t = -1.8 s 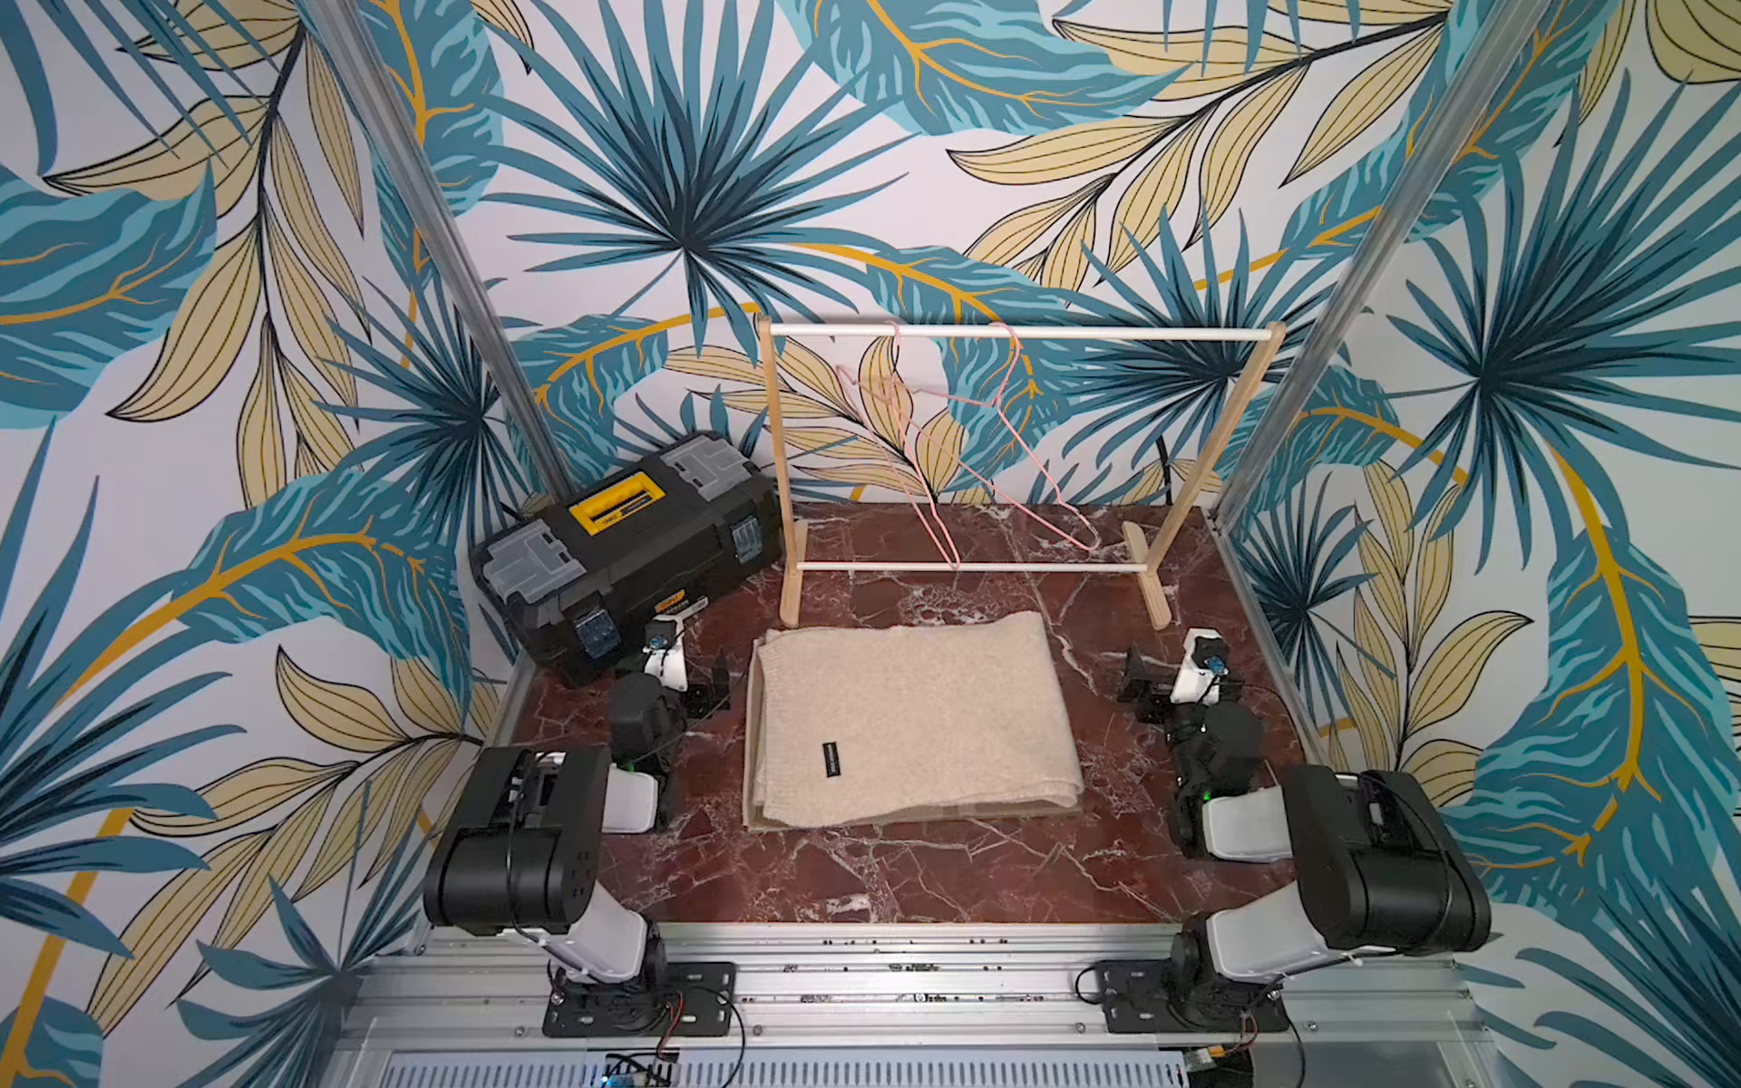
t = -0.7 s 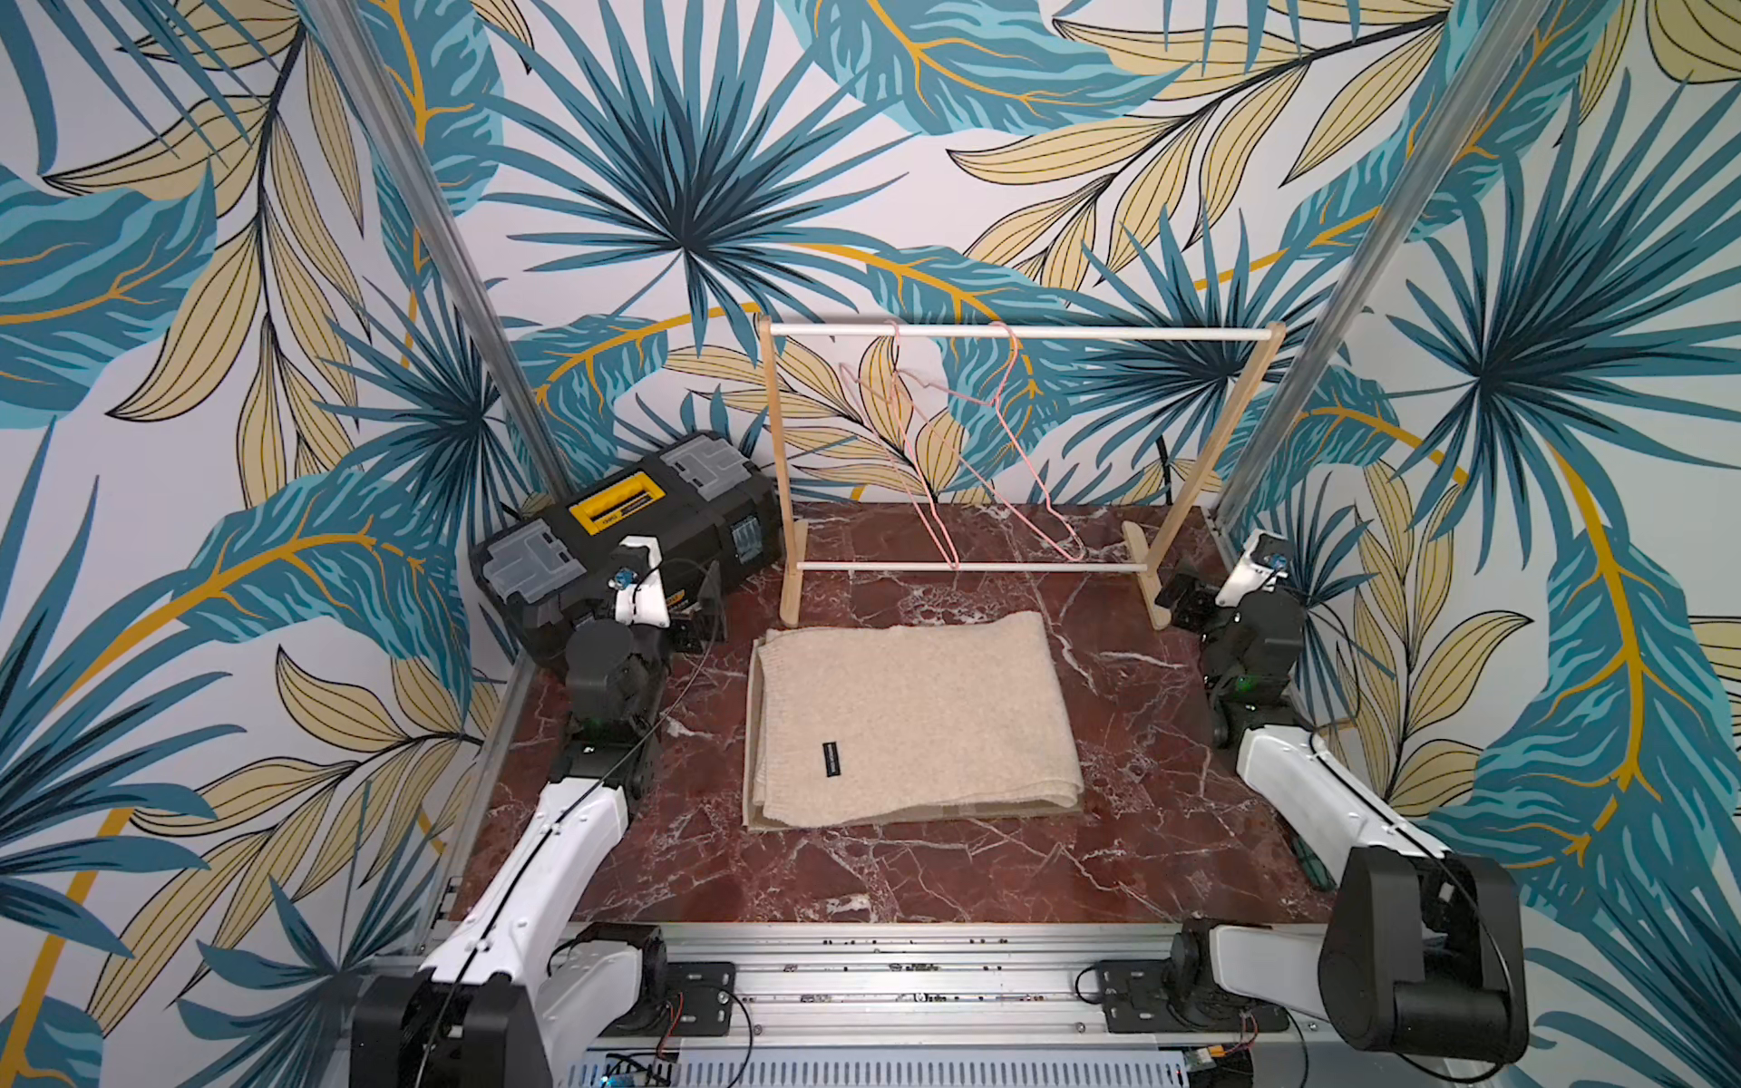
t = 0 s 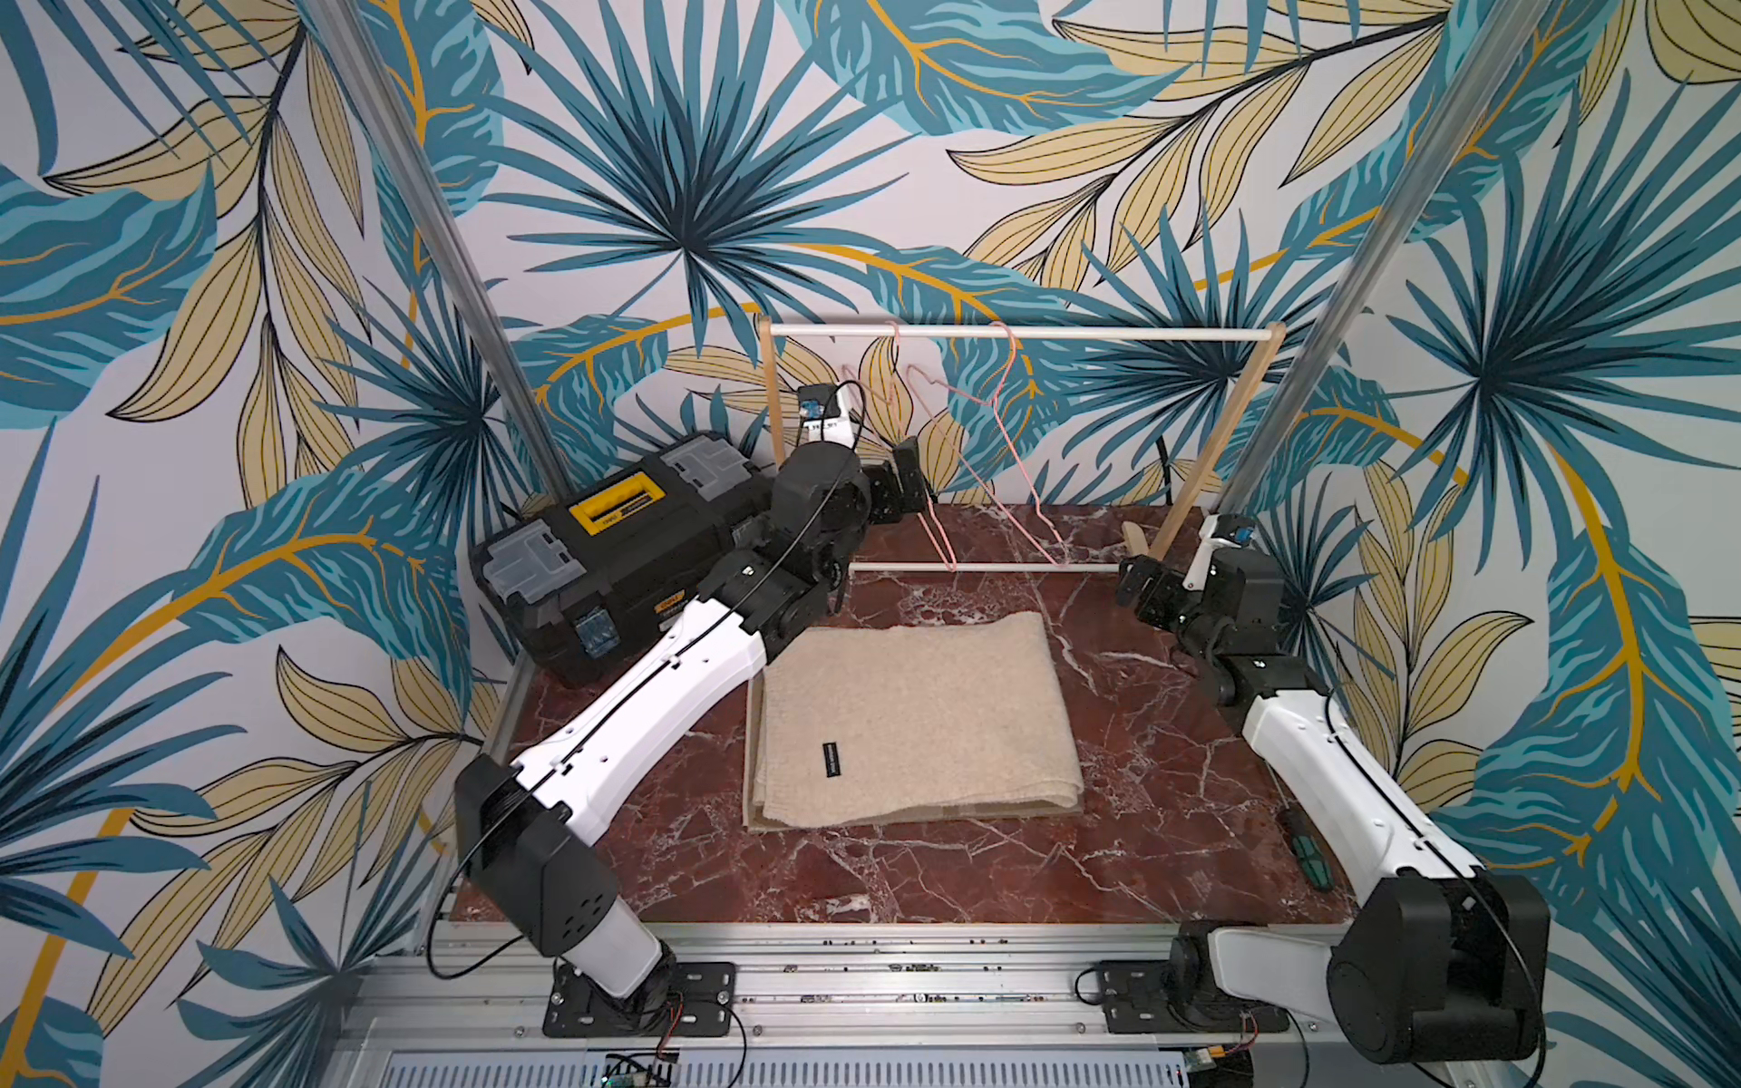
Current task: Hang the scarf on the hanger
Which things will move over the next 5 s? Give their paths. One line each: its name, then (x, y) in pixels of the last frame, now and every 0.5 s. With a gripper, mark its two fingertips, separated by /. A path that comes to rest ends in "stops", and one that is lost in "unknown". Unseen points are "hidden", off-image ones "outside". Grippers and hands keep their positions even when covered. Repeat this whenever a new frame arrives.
beige scarf: (914, 718) (914, 718) (914, 718) (914, 718) (914, 718) (914, 718) (914, 718) (914, 718) (906, 714) (883, 710) (865, 716)
pink wire hanger: (898, 454) (894, 454) (890, 454) (876, 430) (843, 519) (852, 657) (866, 703) (874, 715) stops
pink wire hanger: (996, 449) (994, 450) (993, 451) (991, 452) (990, 452) (990, 452) (990, 452) (990, 452) (980, 449) (962, 442) (959, 437)
robot's left gripper: (835, 451)/(914, 443) (867, 442)/(935, 435) (878, 445)/(888, 444) (884, 427)/(887, 427) (844, 487)/(847, 486) (861, 636)/(863, 635) (872, 685)/(874, 684) (869, 709)/(871, 708) (868, 711)/(870, 710) (876, 707)/(878, 706) (882, 705)/(884, 705)
robot's right gripper: (1125, 562)/(1189, 587) (1126, 562)/(1193, 583) (1122, 564)/(1187, 583) (1119, 563)/(1182, 580) (1107, 584)/(1172, 600) (1056, 663)/(1093, 677) (1036, 673)/(1066, 685) (1028, 687)/(1039, 690) (995, 657)/(996, 657) (906, 670)/(907, 670) (861, 678)/(862, 678)

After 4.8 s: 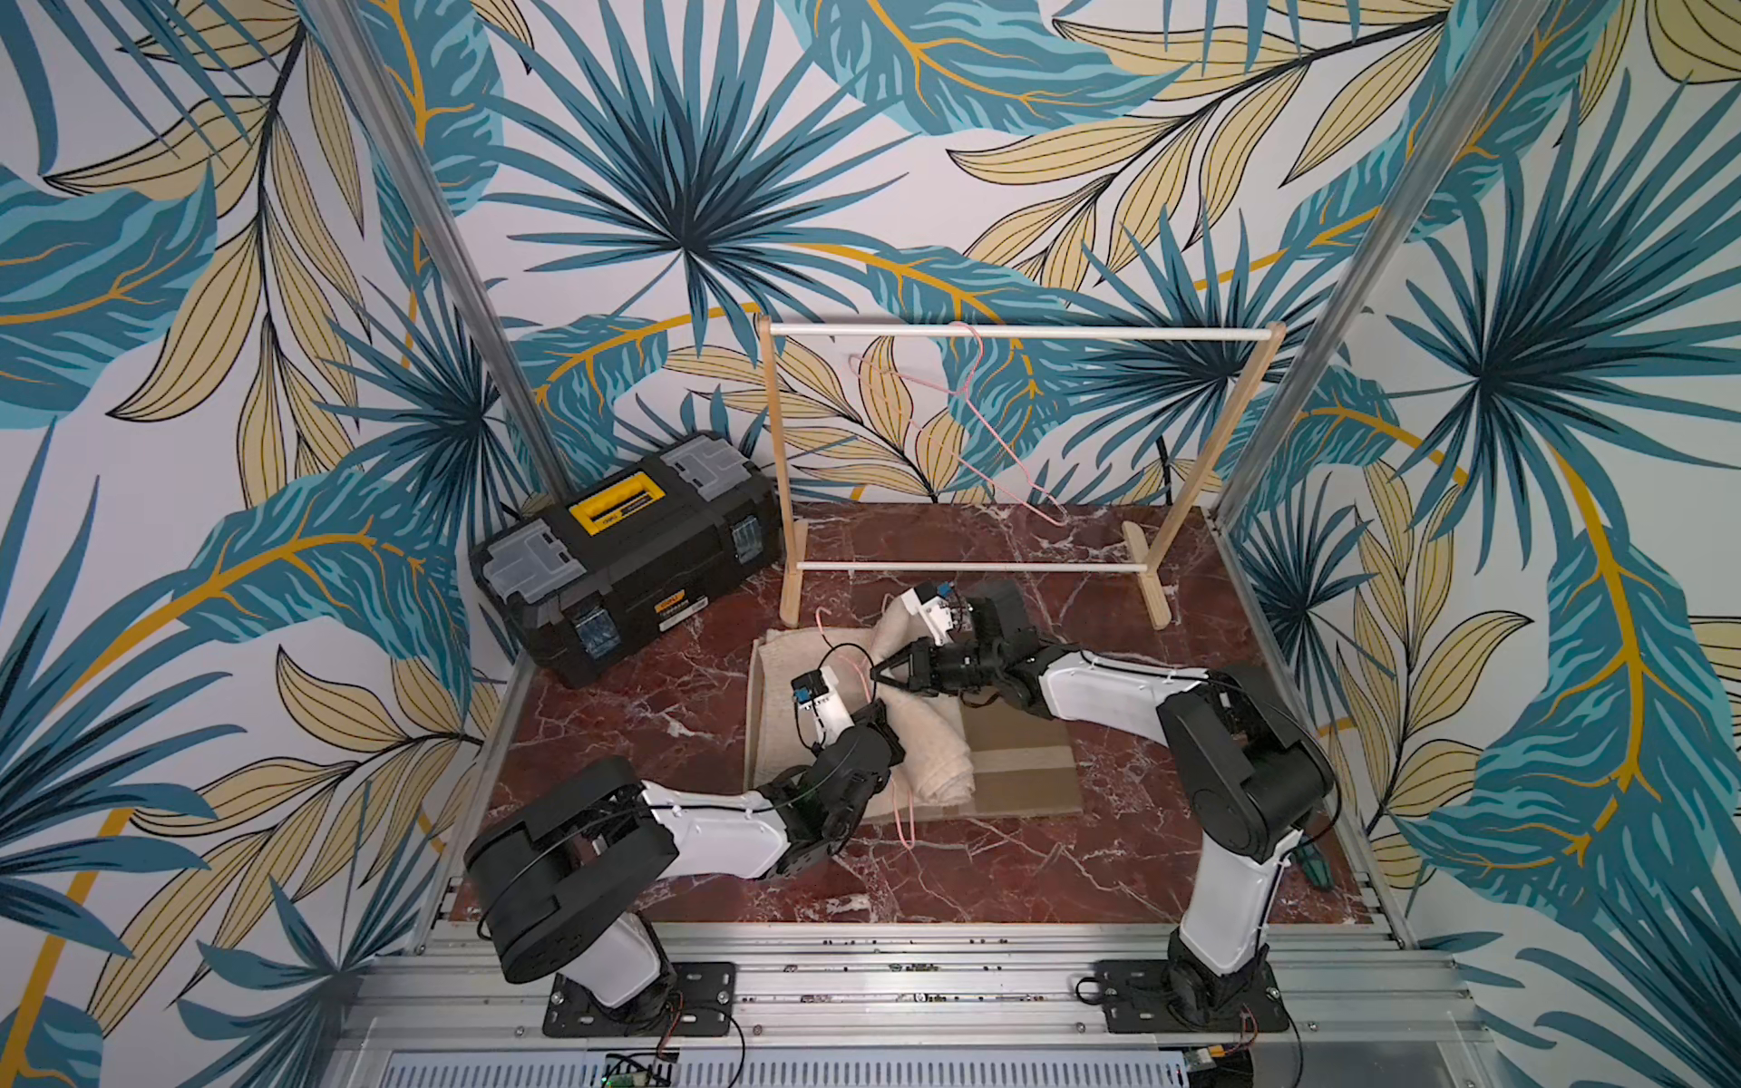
pink wire hanger: (881, 713) (885, 711) (886, 709) (884, 707) (889, 704) (899, 704) (903, 704) (917, 698) (934, 691) stops
robot's left gripper: (880, 706)/(882, 706) (886, 705)/(888, 704) (888, 700)/(891, 699) (889, 700)/(891, 700) (900, 695)/(902, 694) (914, 694)/(917, 693) (917, 694)/(919, 694) (884, 703)/(921, 695) (865, 722)/(895, 692) (880, 699)/(896, 679) (886, 695)/(886, 694)
robot's right gripper: (871, 674)/(872, 675) (854, 692)/(856, 692) (869, 670)/(883, 672) (897, 683)/(898, 684) (890, 698)/(898, 697) (901, 650)/(928, 644) (884, 663)/(905, 657) (900, 661)/(903, 660) (917, 661)/(920, 660) stops

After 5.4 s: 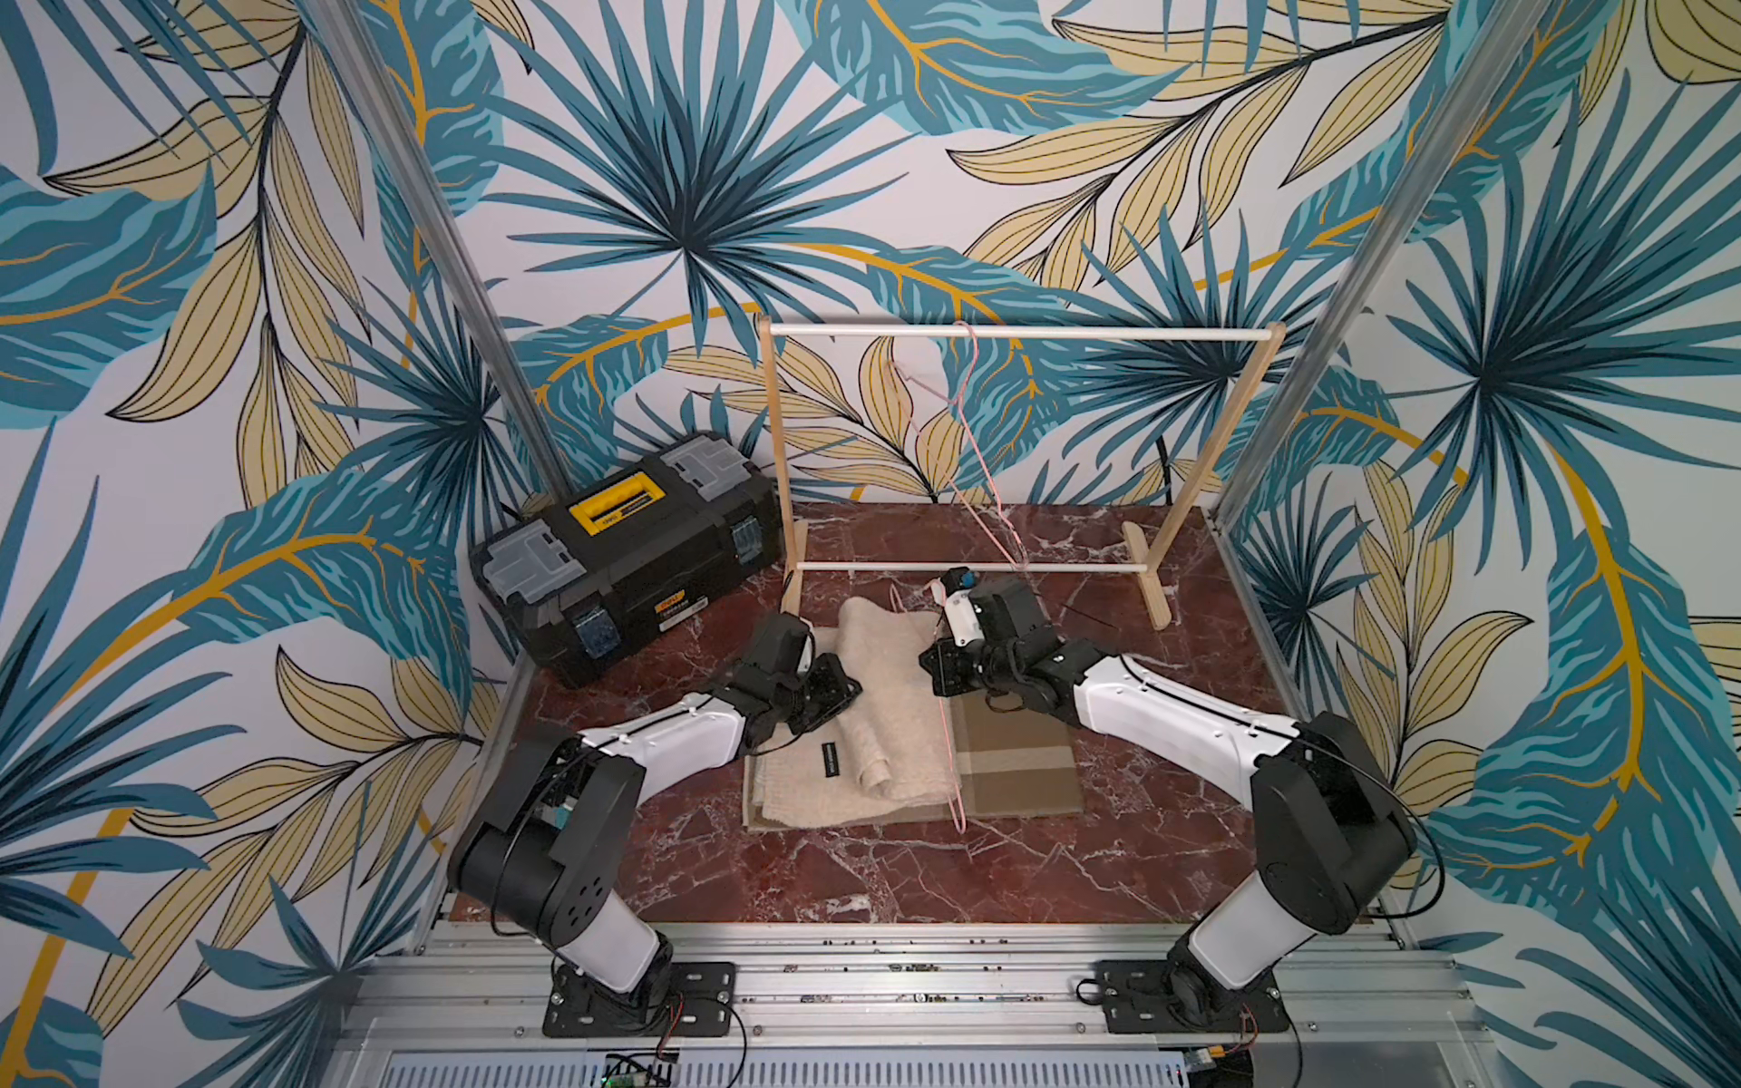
beige scarf: (852, 715) (845, 720) (840, 720) (841, 723) (854, 721) (854, 721) (854, 721) (855, 715) (856, 706) (835, 683) (833, 663)
pink wire hanger: (939, 691) (932, 700) (928, 703) (929, 703) (936, 696) (936, 696) (936, 694) (935, 691) (932, 682) (895, 645) (872, 616)
robot's left gripper: (856, 689)/(858, 687) (795, 712)/(797, 710) (776, 712)/(778, 711) (751, 740)/(771, 729) (763, 695)/(795, 677) (773, 789)/(810, 770) (810, 791)/(824, 783) (778, 760)/(780, 760) (793, 777)/(796, 777) (781, 767)/(791, 764) (745, 706)/(781, 697)
robot's right gripper: (921, 660)/(925, 659) (917, 667)/(920, 667) (924, 667)/(927, 666) (923, 671)/(926, 670) (923, 666)/(926, 666) (921, 664)/(924, 663) (920, 661)/(923, 661) (924, 660)/(928, 660) (927, 661)/(930, 661) (875, 603)/(878, 602) (835, 567)/(838, 566)

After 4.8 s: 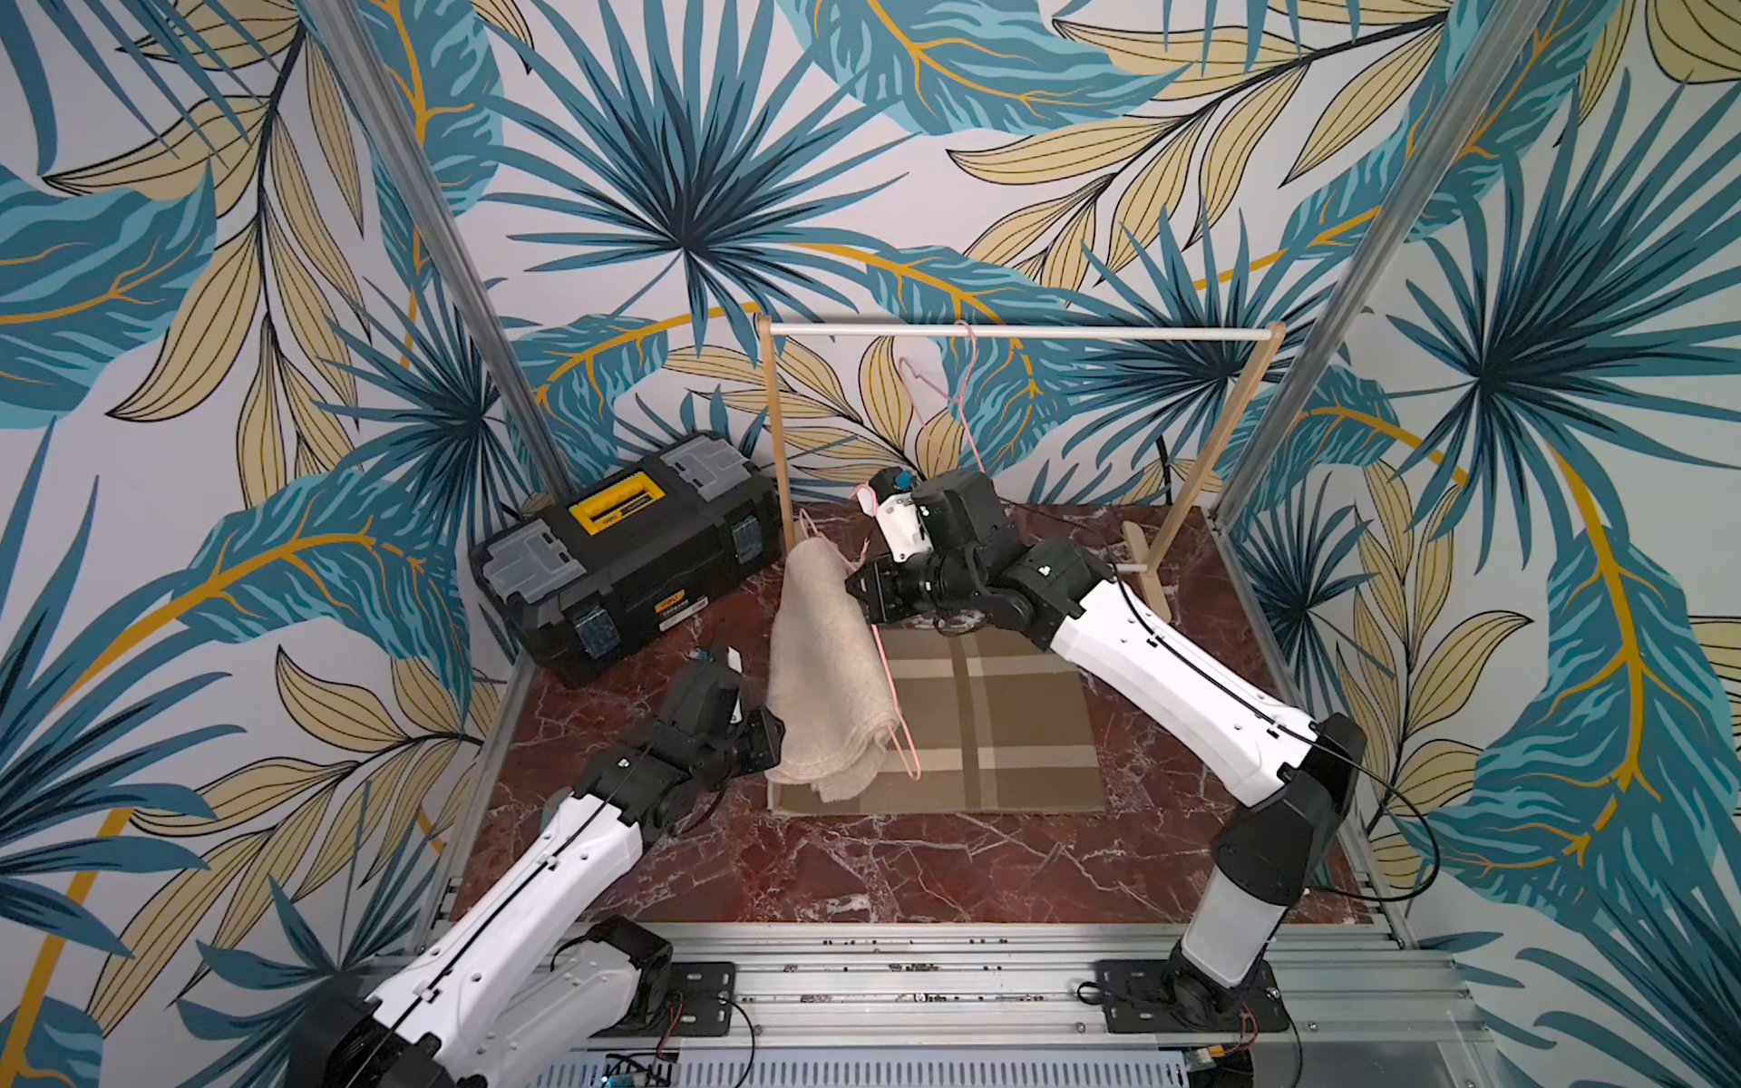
beige scarf: (830, 672) (838, 650) (847, 636) (848, 629) (841, 630) (852, 626) (867, 608) (833, 567) (827, 525) (836, 521) (831, 536)
pink wire hanger: (876, 626) (865, 602) (865, 591) (867, 588) (863, 585) (861, 579) (859, 559) (847, 514) (832, 472) stops
robot's left gripper: (759, 735)/(782, 728) (747, 693)/(787, 683) (823, 654)/(873, 647) (840, 636)/(888, 629) (867, 627)/(870, 626) (865, 618)/(869, 619) (863, 612)/(867, 612) (835, 532)/(838, 532) (836, 489)/(839, 489) (845, 467)/(848, 467) (845, 490)/(848, 490)
robot's right gripper: (848, 585)/(851, 584) (840, 554)/(843, 553) (842, 540)/(846, 539) (840, 540)/(844, 539) (839, 535)/(843, 534) (840, 524)/(846, 523) (859, 485)/(890, 478) (997, 446)/(1031, 445) (1002, 487)/(1040, 486) (986, 498)/(1028, 496) (986, 478)/(1035, 473)

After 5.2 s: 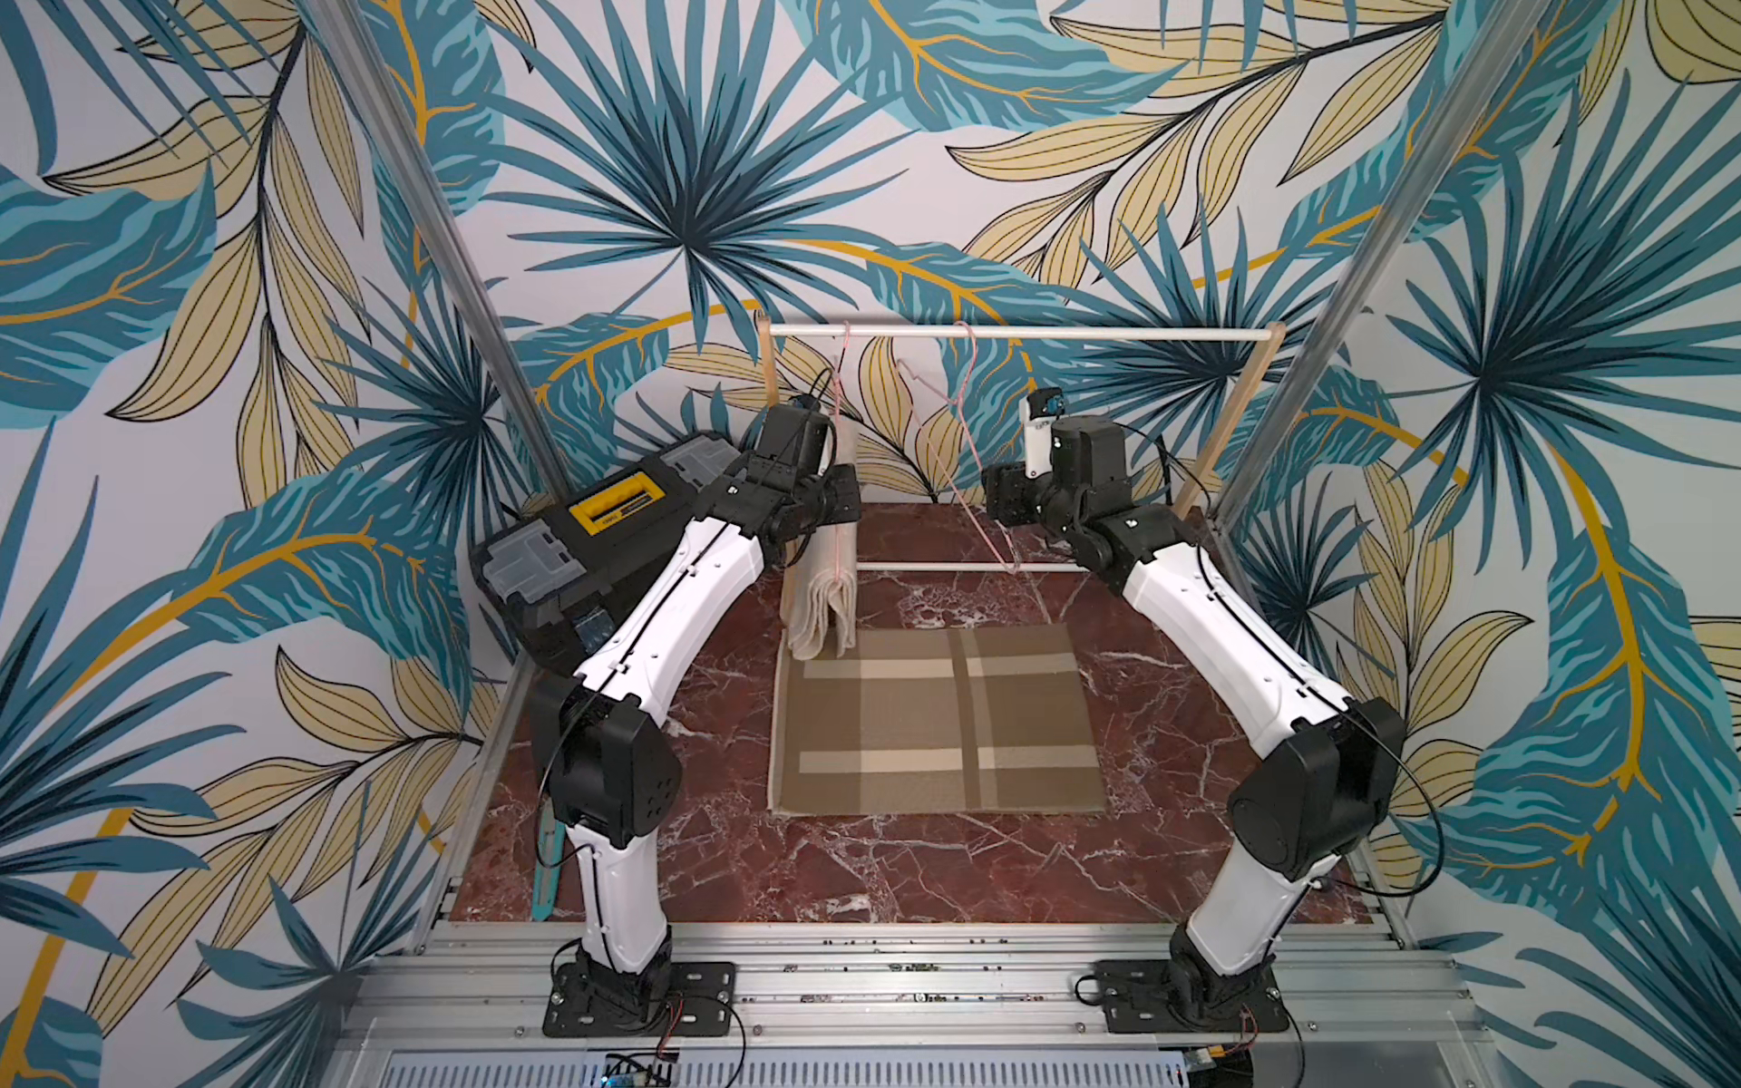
pink wire hanger: (982, 465) (990, 450) (998, 441) (993, 501) (987, 566) (978, 617) (979, 617) (977, 620) (962, 675) (951, 730) (933, 730)
robot's left gripper: (842, 491)/(845, 491) (839, 490)/(842, 490) (817, 503)/(853, 495) (773, 483)/(842, 467) (873, 561)/(941, 550) (920, 591)/(983, 573) (942, 602)/(992, 587) (984, 598)/(987, 597) (971, 671)/(973, 670) (953, 706)/(955, 705) (923, 728)/(925, 728)
robot's right gripper: (984, 474)/(1033, 468) (980, 483)/(983, 482) (984, 479)/(986, 478) (1013, 461)/(1016, 461) (1005, 599)/(1009, 599) (986, 658)/(989, 657) (986, 658)/(989, 658) (981, 660)/(985, 659) (973, 673)/(1030, 660) (1044, 700)/(1097, 707) (1066, 729)/(1122, 745)

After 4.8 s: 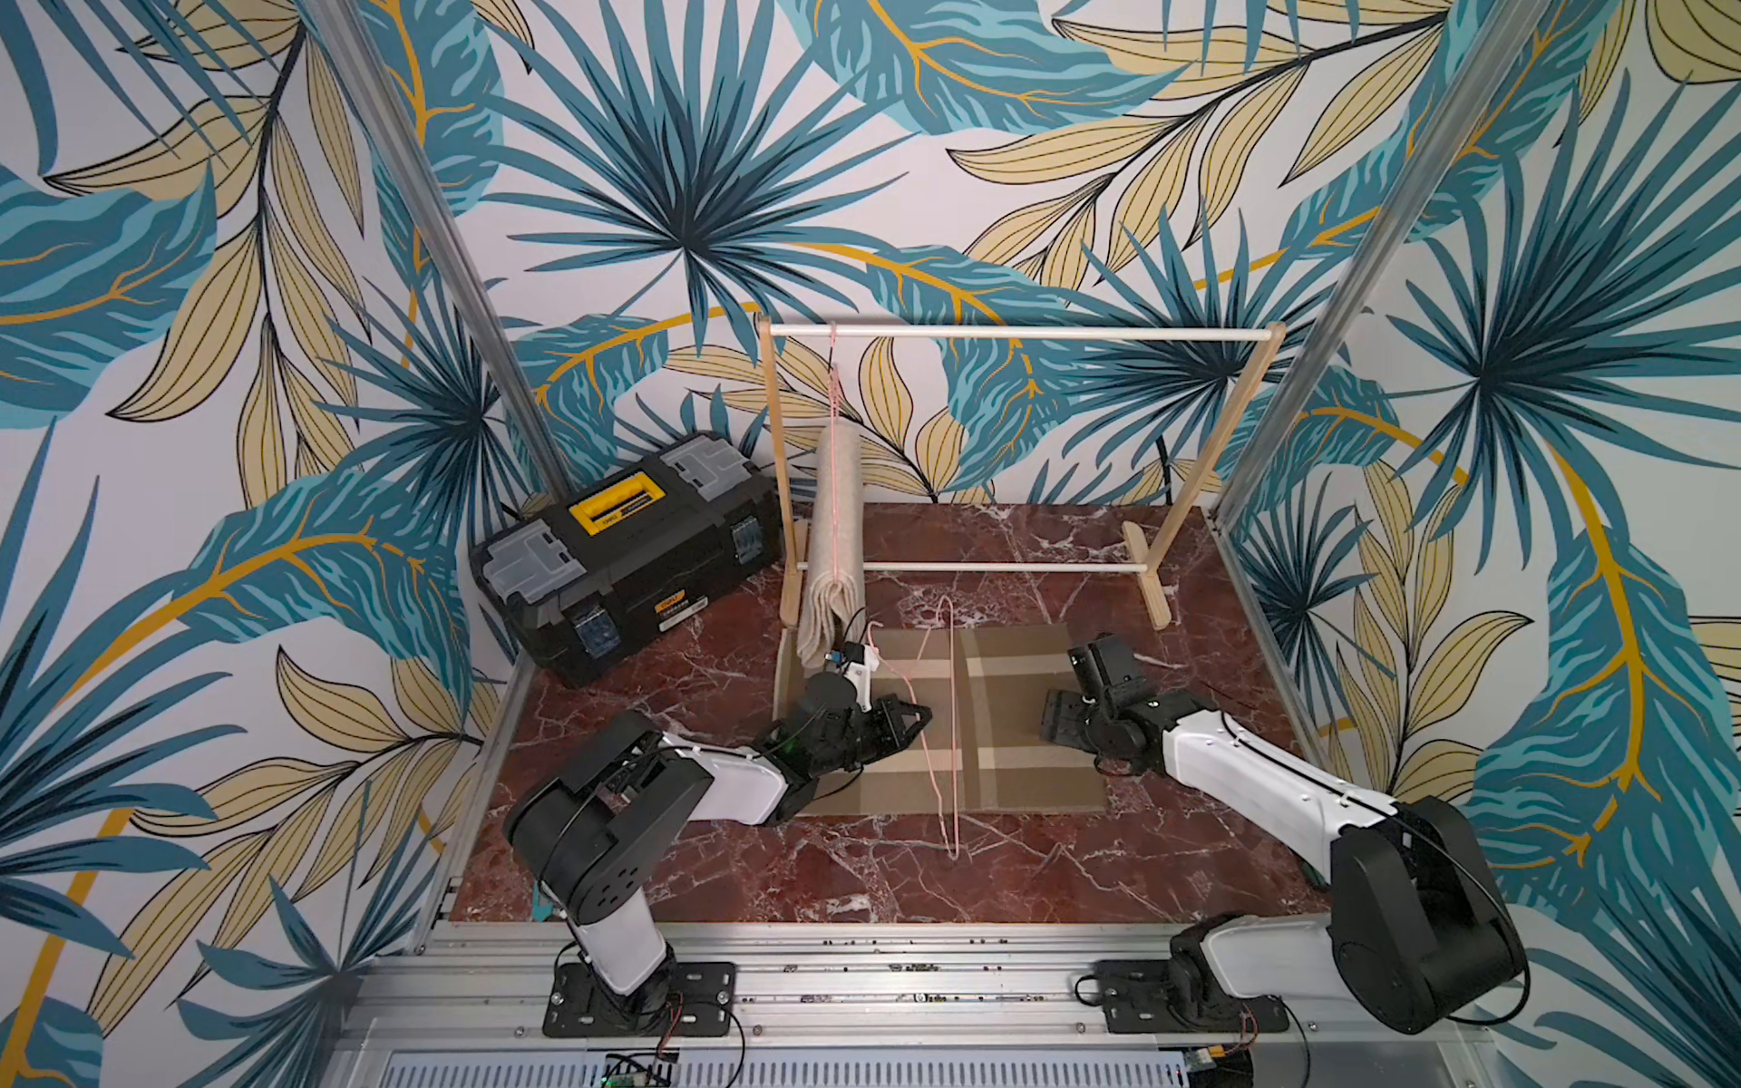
brown plaid scarf: (936, 718) (936, 718) (926, 717) (891, 718) (876, 721) stops
robot's right gripper: (1048, 719)/(1104, 731) (1061, 729)/(1107, 743) (1062, 735)/(1064, 735) (925, 687)/(926, 687) (903, 735)/(905, 735) (899, 754)/(909, 756) (929, 712)/(947, 711) (918, 736)/(935, 730) (909, 741)/(921, 736) stops

